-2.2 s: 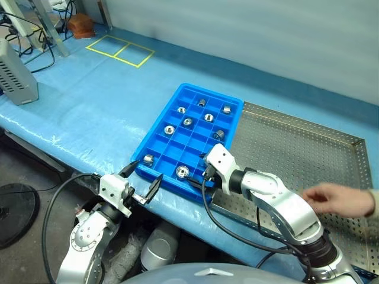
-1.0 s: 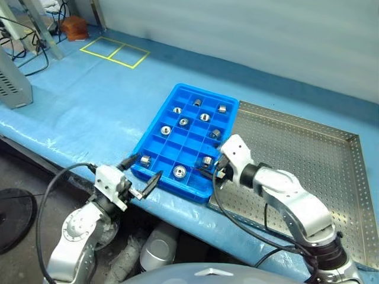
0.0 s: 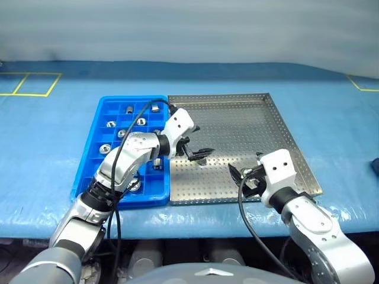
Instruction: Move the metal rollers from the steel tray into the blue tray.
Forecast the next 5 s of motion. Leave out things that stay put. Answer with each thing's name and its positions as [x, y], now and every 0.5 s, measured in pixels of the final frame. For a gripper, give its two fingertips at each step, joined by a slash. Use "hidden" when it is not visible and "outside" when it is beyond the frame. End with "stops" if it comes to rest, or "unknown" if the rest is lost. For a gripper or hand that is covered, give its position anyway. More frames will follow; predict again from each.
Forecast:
metal roller: [201, 157] [198, 156] [195, 156] [196, 145] [187, 127] [156, 125] [145, 135] [143, 142] [149, 147] hidden [128, 154]
metal roller: [247, 173] [243, 172] [241, 171] [240, 170] [244, 172] [255, 177] [257, 178] [256, 178] [261, 180] hidden [241, 170]
left gripper: [200, 128]/[215, 150] [201, 143]/[212, 162] [198, 149]/[207, 163] [199, 139]/[206, 150] [189, 121]/[199, 131] [156, 119]/[168, 125] [143, 130]/[156, 133] [140, 138]/[153, 143] [146, 135]/[168, 141] [190, 124]/[206, 143] [223, 138]/[234, 162]
right gripper: [228, 163]/[256, 153] [230, 170]/[260, 163] [223, 173]/[253, 167] [219, 171]/[248, 164] [206, 167]/[233, 156] [185, 166]/[207, 149] [181, 169]/[202, 151] [182, 169]/[204, 152] [188, 169]/[210, 153] [211, 173]/[237, 162] [234, 185]/[265, 179]

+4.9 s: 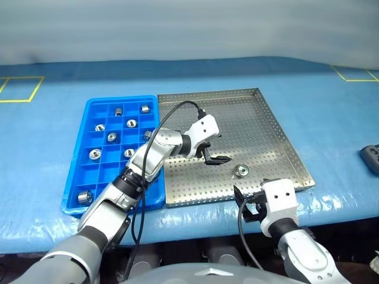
metal roller: [129, 153] [124, 155] [121, 157] [118, 158] [125, 156] [137, 151] [149, 147] [154, 146] [154, 146] [155, 146] hidden
metal roller: [242, 170] [238, 169] [235, 167] [233, 168] [213, 159] [181, 151] [150, 142] [139, 148] [138, 155] [136, 163] hidden
left gripper: [221, 135]/[232, 159] [230, 147]/[240, 171] [237, 158]/[245, 182] [236, 161]/[243, 176] [215, 154]/[223, 165] [180, 146]/[192, 153] [146, 137]/[160, 142] [135, 139]/[153, 143] [133, 140]/[155, 145] [131, 141]/[157, 147] [141, 137]/[167, 146]
right gripper: [233, 185]/[264, 179] [237, 184]/[268, 180] [239, 184]/[271, 180] [237, 181]/[269, 176] [223, 176]/[251, 167] [201, 173]/[224, 157] [179, 169]/[197, 148] [172, 169]/[189, 147] [174, 169]/[191, 147] [176, 169]/[193, 147] [187, 168]/[207, 149]

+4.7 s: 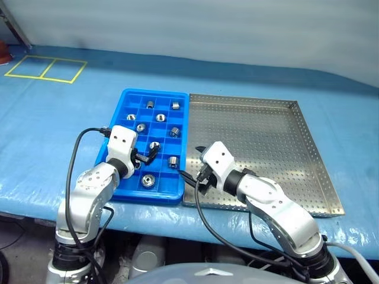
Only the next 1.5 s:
left gripper: [131, 140]/[159, 146] [147, 136]/[172, 146] [163, 132]/[184, 146] [169, 131]/[188, 146]
right gripper: [177, 169]/[195, 147] [193, 167]/[215, 151] [210, 165]/[235, 154] [216, 163]/[242, 155]

